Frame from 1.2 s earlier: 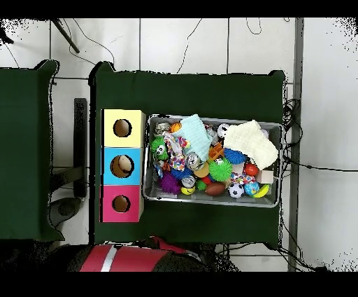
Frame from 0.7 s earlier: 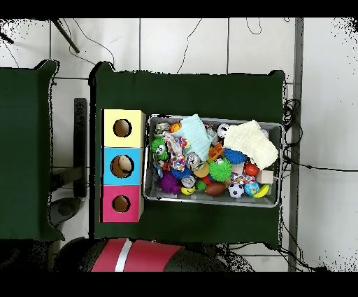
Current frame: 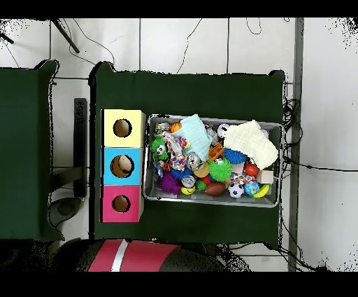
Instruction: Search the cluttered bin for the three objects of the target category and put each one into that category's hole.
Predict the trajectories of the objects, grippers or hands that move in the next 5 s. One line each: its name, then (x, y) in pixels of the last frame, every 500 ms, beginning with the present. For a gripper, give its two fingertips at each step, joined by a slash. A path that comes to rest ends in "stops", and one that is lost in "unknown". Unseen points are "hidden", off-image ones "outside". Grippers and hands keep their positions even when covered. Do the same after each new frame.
robot gripper: (147, 245)/(158, 245) (144, 252)/(155, 252) (143, 255)/(154, 255) (144, 254)/(155, 254) (146, 251)/(157, 251) (148, 249)/(159, 249) (150, 247)/(161, 247) (151, 247)/(163, 247) (153, 246)/(164, 246) (155, 245)/(166, 245) (156, 244)/(167, 244)

